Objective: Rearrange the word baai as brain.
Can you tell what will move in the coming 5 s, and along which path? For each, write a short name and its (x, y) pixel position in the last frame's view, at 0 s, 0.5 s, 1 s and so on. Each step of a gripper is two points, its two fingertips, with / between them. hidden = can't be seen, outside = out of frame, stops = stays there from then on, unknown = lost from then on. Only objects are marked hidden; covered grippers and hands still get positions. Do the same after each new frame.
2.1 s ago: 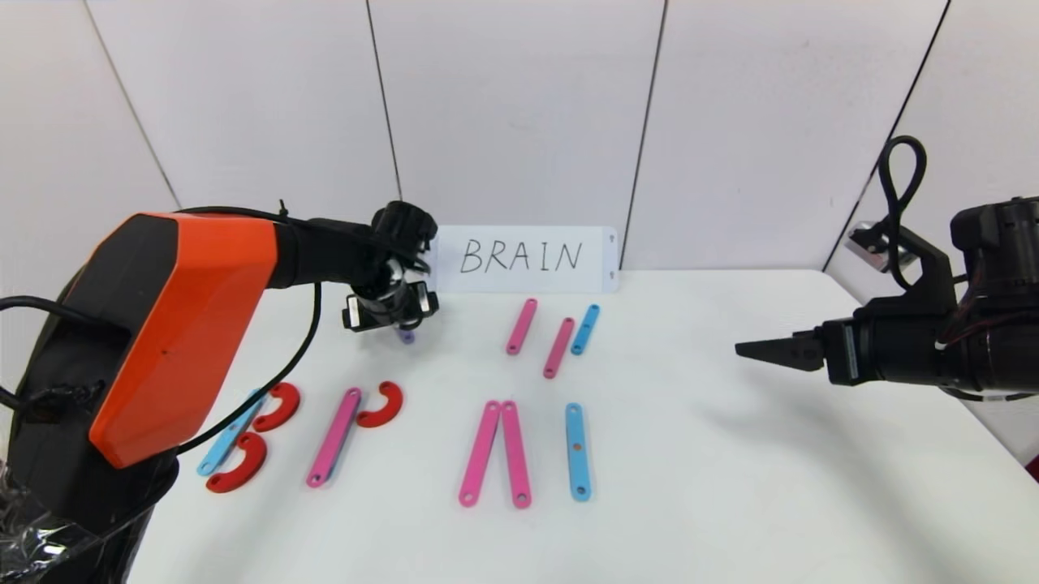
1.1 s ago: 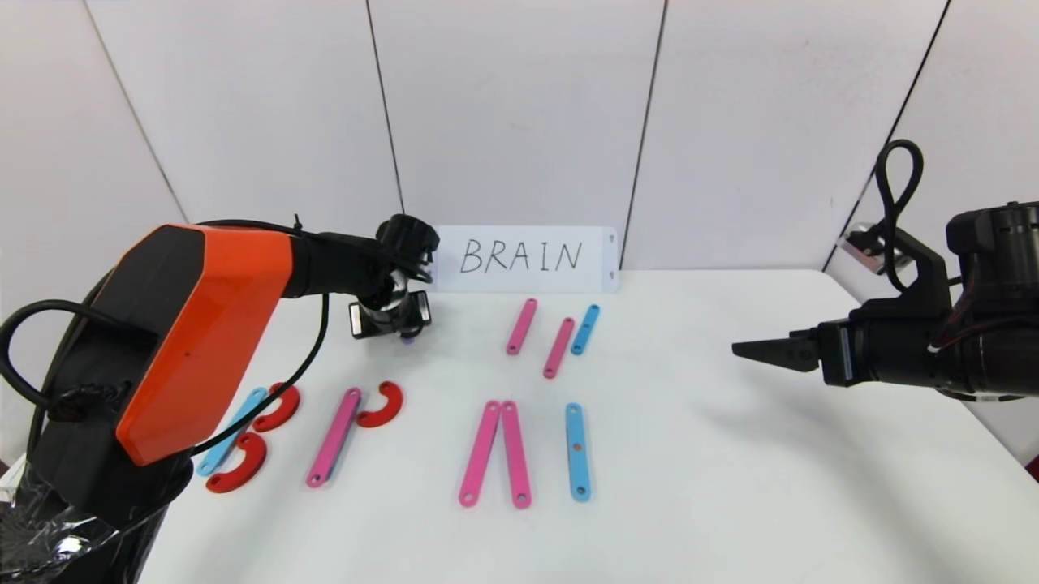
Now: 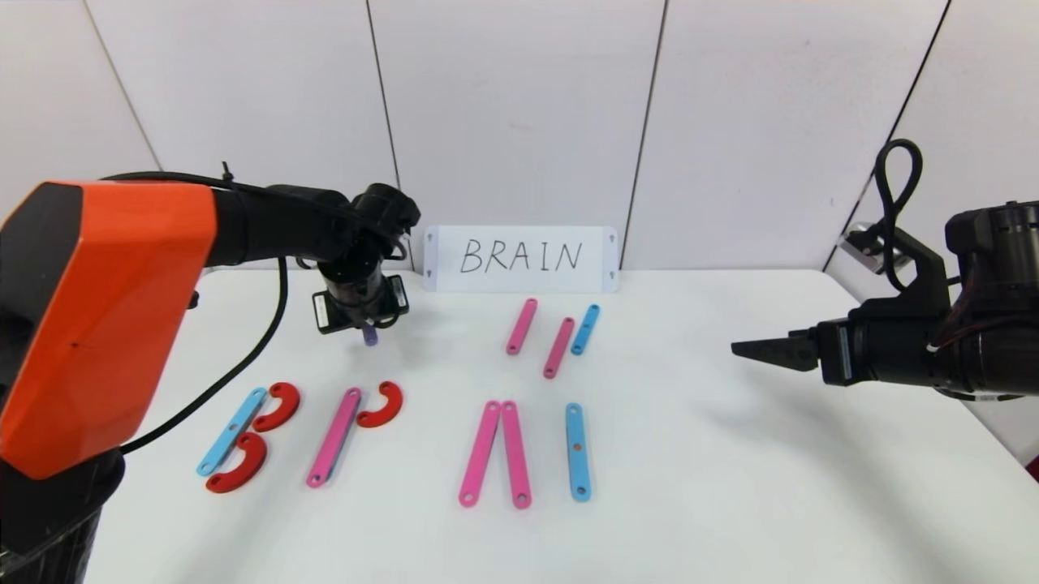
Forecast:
purple strip: (370, 318) (337, 351) (340, 395) (348, 429) (358, 449) (364, 458) (369, 463) stops
robot's left gripper: (366, 321)/(375, 319) (329, 348)/(340, 346) (330, 390)/(341, 387) (340, 424)/(352, 420) (354, 446)/(365, 442) (356, 453)/(368, 449) (351, 453)/(382, 443) (331, 449)/(411, 423) (325, 411)/(406, 390) (323, 398)/(398, 378) (324, 398)/(398, 379)

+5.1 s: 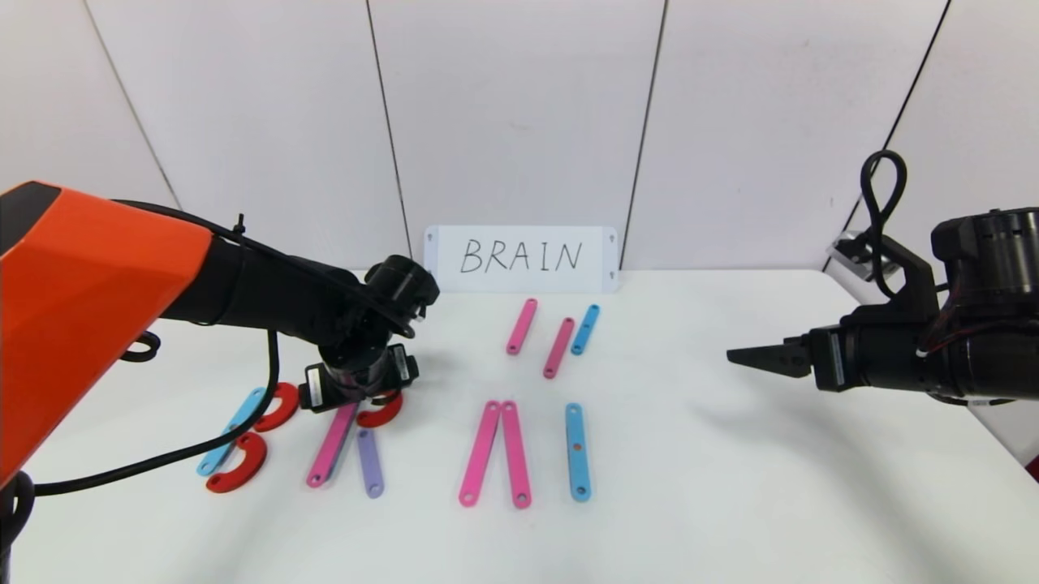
robot's left gripper: (324, 399)/(398, 379) (320, 397)/(393, 378) (312, 394)/(385, 374) (318, 394)/(391, 374) (320, 397)/(393, 378) (311, 399)/(385, 380) (305, 397)/(380, 377) (297, 373)/(374, 358) (321, 327)/(393, 325) (296, 277)/(365, 280) (278, 256)/(350, 257)
robot's right gripper: (740, 353)/(793, 343) (740, 353)/(793, 344) (739, 353)/(793, 344) (739, 353)/(793, 344) (739, 354)/(792, 345) (739, 353)/(792, 344) (739, 354)/(792, 345) (736, 355)/(789, 345) (735, 354)/(789, 343) (701, 312)/(765, 306) (607, 285)/(673, 276)

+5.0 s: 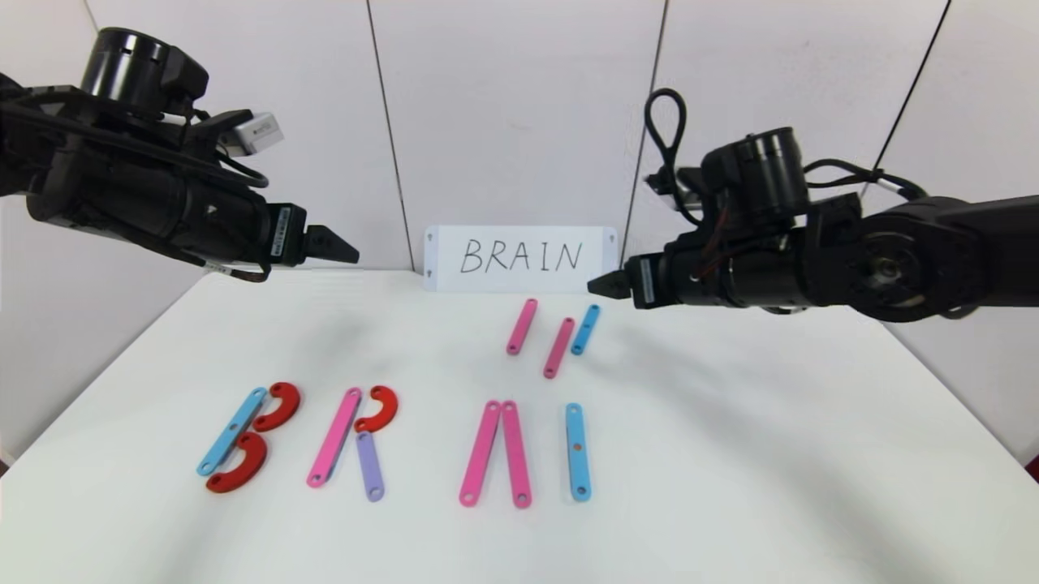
pink strip: (521, 326) (521, 326) (521, 326) (521, 326) (521, 326) (518, 326) (519, 319) (544, 314) (594, 343) (626, 408) (638, 430)
robot's right gripper: (607, 285)/(673, 276) (541, 281)/(603, 273) (504, 298)/(562, 289) (495, 322)/(550, 311) (497, 329)/(545, 319) (517, 327)/(527, 325) (516, 320)/(525, 318) (545, 307)/(554, 306) (604, 348)/(614, 348) (629, 408)/(640, 409) (642, 430)/(654, 431)

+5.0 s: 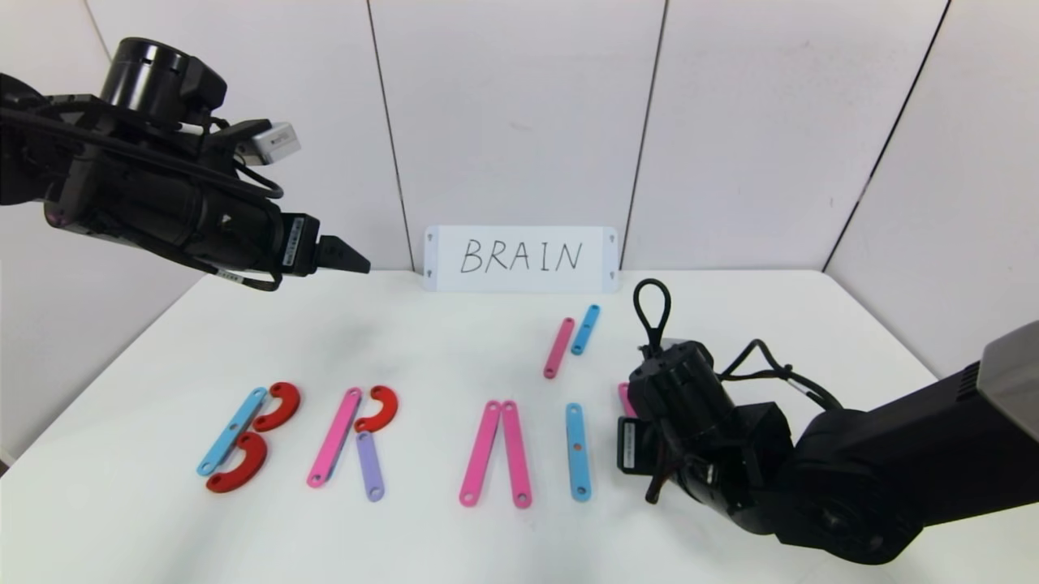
blue strip: (584, 329) (584, 329) (584, 329) (584, 329) (584, 329) (584, 329) (584, 329) (585, 330) (589, 331) (601, 331) (613, 330)
robot's right gripper: (642, 430)/(654, 431) (642, 432)/(659, 433) (619, 417)/(686, 423) (598, 344)/(670, 347) (594, 320)/(657, 321) (589, 314)/(648, 316) (586, 315)/(644, 316) (583, 324)/(641, 323) (588, 326)/(626, 325) (601, 326)/(609, 326) (606, 317)/(615, 317)

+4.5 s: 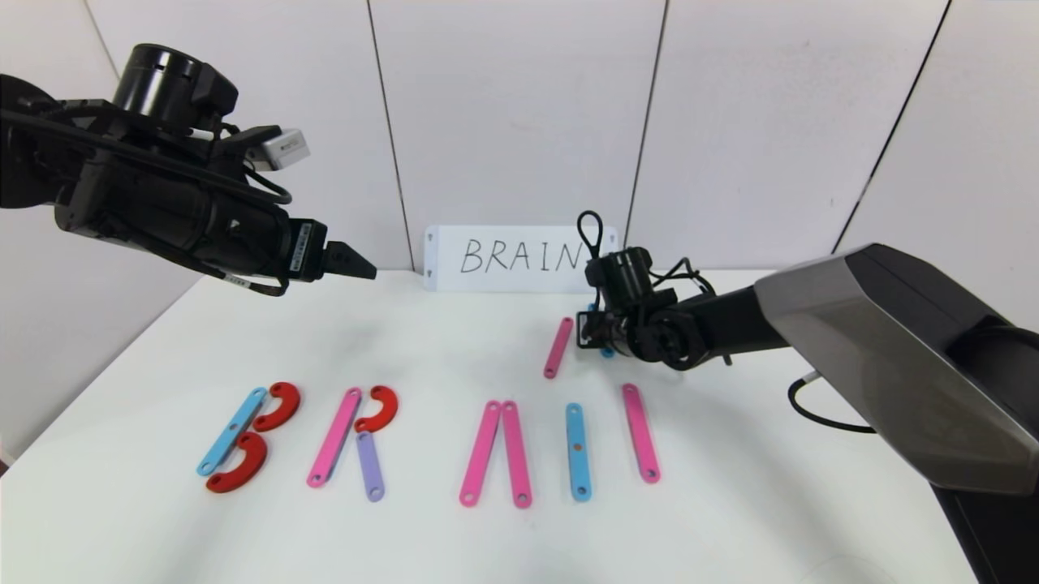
blue strip: (601, 331) (612, 330) (629, 343) (659, 387) (674, 412) (677, 416) stops
robot's right gripper: (601, 326)/(609, 326) (605, 318)/(613, 318) (630, 335)/(638, 334) (659, 382)/(668, 380) (672, 410)/(681, 408) (676, 413)/(684, 410) (679, 414)/(687, 411) (679, 417)/(687, 414) (677, 414)/(684, 411) (675, 413)/(683, 411) (668, 415)/(690, 407)

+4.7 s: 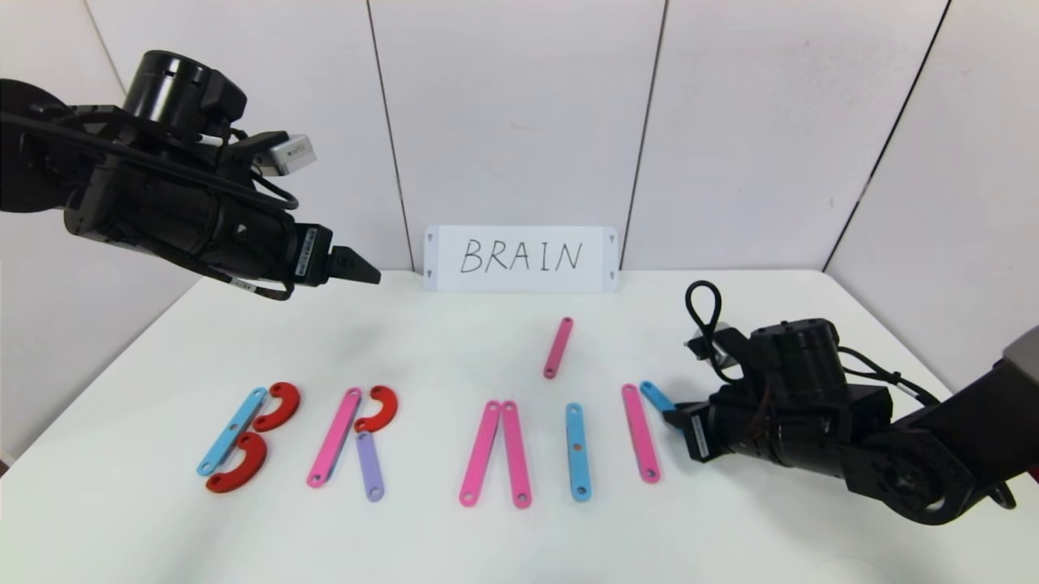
dark pink strip: (558, 347) (558, 347) (558, 347) (558, 347) (558, 347) (559, 347) (563, 349) (566, 350) (575, 336) (627, 329) (692, 357)
robot's right gripper: (673, 413)/(683, 410) (659, 417)/(702, 402) (642, 377)/(701, 360) (590, 331)/(650, 321) (554, 326)/(612, 317) (543, 339)/(600, 328) (550, 341)/(585, 334) (563, 339)/(571, 338) (566, 328)/(574, 327) (622, 302)/(631, 301) (694, 349)/(704, 350)

